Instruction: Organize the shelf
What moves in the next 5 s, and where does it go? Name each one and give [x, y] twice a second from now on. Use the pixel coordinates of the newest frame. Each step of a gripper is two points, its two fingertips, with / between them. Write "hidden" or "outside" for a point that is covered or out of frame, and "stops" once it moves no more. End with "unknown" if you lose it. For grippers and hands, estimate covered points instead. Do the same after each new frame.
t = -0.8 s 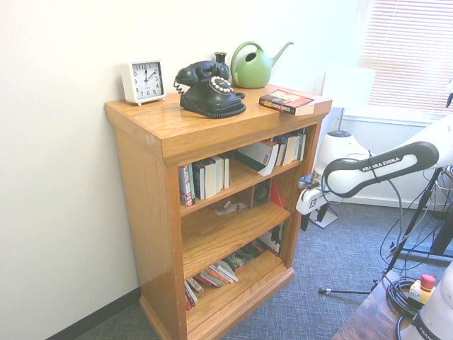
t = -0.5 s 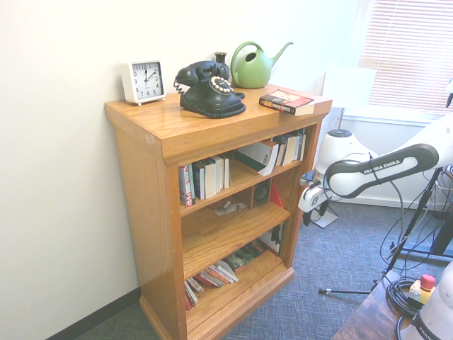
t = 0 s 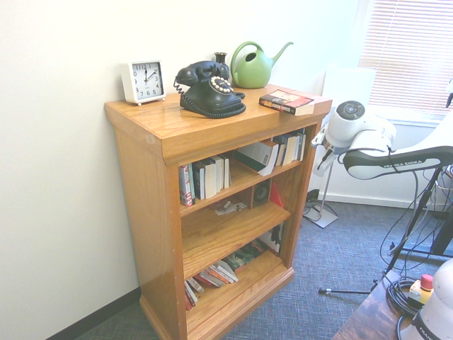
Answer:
red and black paperback book: [287, 103] [287, 103] [287, 103] [287, 103] [287, 103] [287, 103] [287, 101] [289, 117] [292, 139] [295, 161] [278, 171]
robot gripper: [319, 168]/[328, 153] [311, 131]/[317, 113] [305, 126]/[311, 107] [300, 121]/[305, 102] [297, 117]/[302, 101] [298, 113]/[301, 104] [297, 109]/[300, 102] [298, 125]/[301, 119] [299, 145]/[303, 140] [299, 166]/[304, 162] [281, 175]/[286, 172]

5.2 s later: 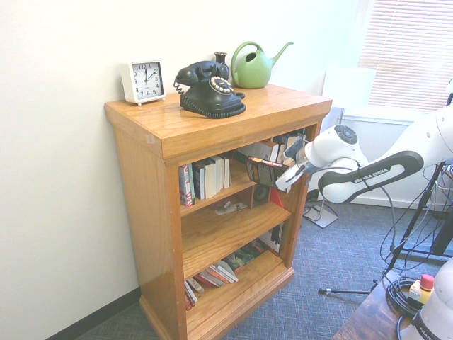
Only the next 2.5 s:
red and black paperback book: [269, 174] [251, 175] [248, 172] [243, 172] [238, 172] [235, 171]
robot gripper: [273, 178]/[277, 174] [252, 176]/[257, 172] [249, 172]/[254, 169] [243, 172]/[248, 169] [238, 172]/[243, 169] [234, 172]/[239, 169]

